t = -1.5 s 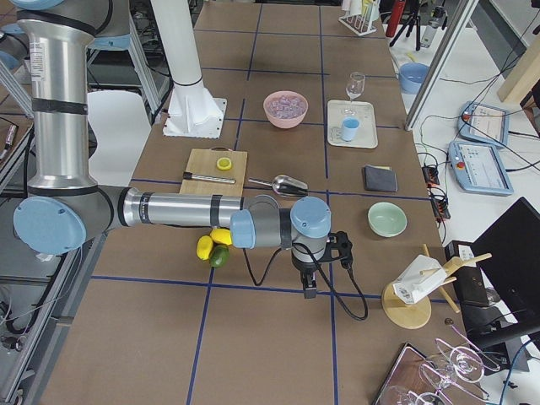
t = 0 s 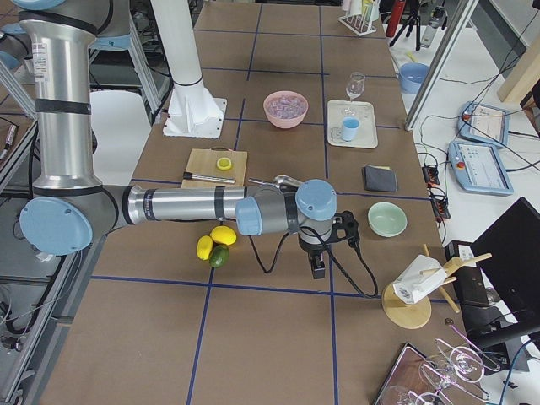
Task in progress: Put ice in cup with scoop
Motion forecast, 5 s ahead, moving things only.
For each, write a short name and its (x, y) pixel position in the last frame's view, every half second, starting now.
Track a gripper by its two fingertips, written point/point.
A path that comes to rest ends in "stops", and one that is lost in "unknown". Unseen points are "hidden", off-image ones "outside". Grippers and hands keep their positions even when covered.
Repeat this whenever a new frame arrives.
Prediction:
robot's left gripper: outside (324, 18)/(311, 23) (320, 42)/(305, 45) (312, 72)/(295, 73) (301, 92)/(283, 93) (297, 99)/(280, 101) stops
robot's right gripper: (310, 243)/(316, 272) (310, 240)/(317, 269) (311, 235)/(318, 263) (311, 232)/(319, 260) (312, 222)/(321, 248) (308, 195)/(314, 219) (302, 172)/(305, 195) (291, 158)/(291, 178) (268, 166)/(265, 184) (258, 171)/(255, 186) (255, 176)/(253, 187)

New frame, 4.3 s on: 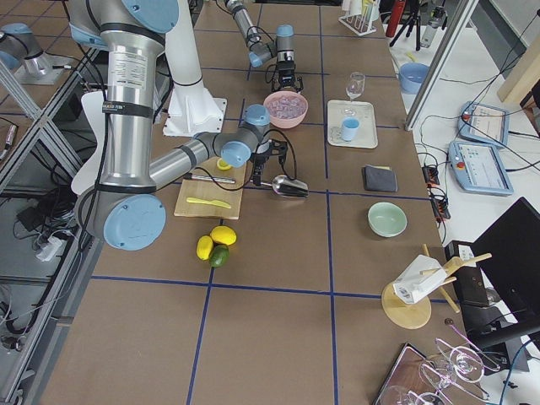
metal scoop: (284, 186) (284, 186) (284, 184) (284, 183) (285, 169) (286, 151) (283, 125) (278, 104) (274, 101) (269, 101) (267, 104)
robot's right gripper: (261, 168)/(258, 185) (256, 174)/(254, 186) (254, 177)/(252, 188) (252, 181)/(252, 185) (253, 172)/(252, 176) (253, 156)/(254, 160) (256, 139)/(258, 143) (251, 108)/(254, 111) (253, 101)/(256, 103) stops

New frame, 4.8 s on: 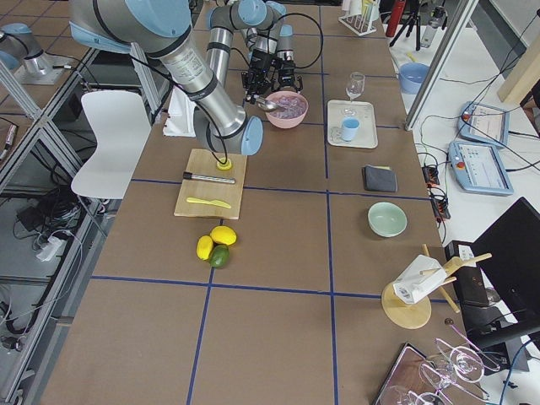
metal scoop: (266, 104) (268, 105) (271, 106) (272, 107) (273, 107) (274, 107) (278, 109) stops
robot's right gripper: (247, 103)/(251, 104) (251, 101)/(255, 102) (249, 100)/(253, 101) (247, 102)/(251, 103) (251, 105)/(255, 106) (256, 110)/(260, 111) (259, 119)/(262, 120) (258, 126)/(262, 127) stops

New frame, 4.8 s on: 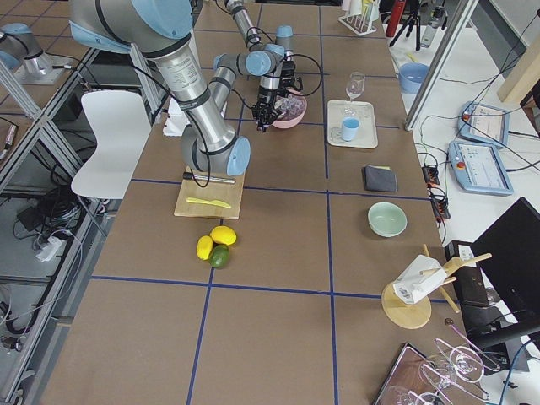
metal scoop: (277, 116) (284, 107) (292, 98) (302, 94) (320, 103) (337, 113) stops
robot's right gripper: (259, 131)/(263, 132) (259, 124)/(263, 126) (261, 118)/(265, 120) (277, 109)/(280, 112) (300, 107)/(303, 110) (312, 120)/(315, 122) (314, 127)/(318, 129) (316, 128)/(320, 129) (318, 126)/(323, 127) (320, 122)/(324, 122) (321, 118)/(326, 119)

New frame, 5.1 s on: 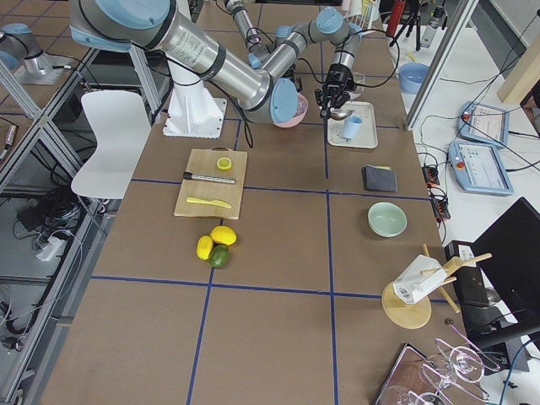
metal scoop: (339, 114) (339, 115) (339, 115) (338, 116) (336, 119) (327, 132) (318, 146) (308, 161) (299, 170) (291, 179) (286, 185)
robot's right gripper: (321, 118)/(326, 119) (321, 120)/(326, 120) (320, 120)/(325, 121) (319, 121)/(324, 122) (313, 129)/(318, 130) (305, 152)/(309, 154) (289, 161)/(291, 164) (269, 158)/(268, 161) (262, 170)/(261, 173) (253, 177)/(252, 181) (250, 180)/(249, 184)

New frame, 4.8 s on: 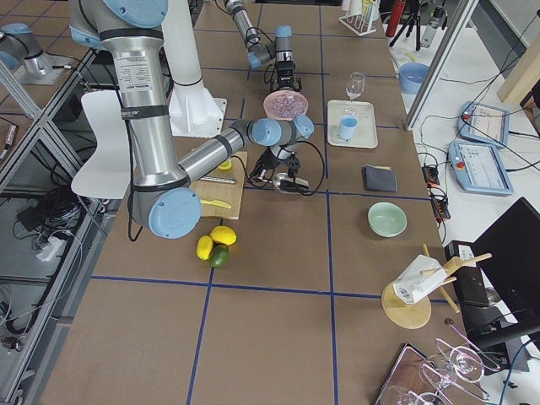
robot's left gripper: (296, 100)/(278, 102) (296, 101)/(278, 102) (296, 100)/(278, 102) (296, 100)/(278, 102) (297, 99)/(280, 101) (306, 92)/(289, 94) (318, 73)/(301, 76) (335, 49)/(320, 54) (338, 22)/(324, 29) outside/(322, 3) outside
robot's right gripper: (250, 178)/(249, 182) (249, 183)/(249, 187) (249, 184)/(248, 188) (255, 173)/(253, 187) (282, 170)/(280, 187) (309, 188)/(314, 208) (323, 225)/(332, 249) (318, 262)/(325, 291) (312, 268)/(315, 298) stops

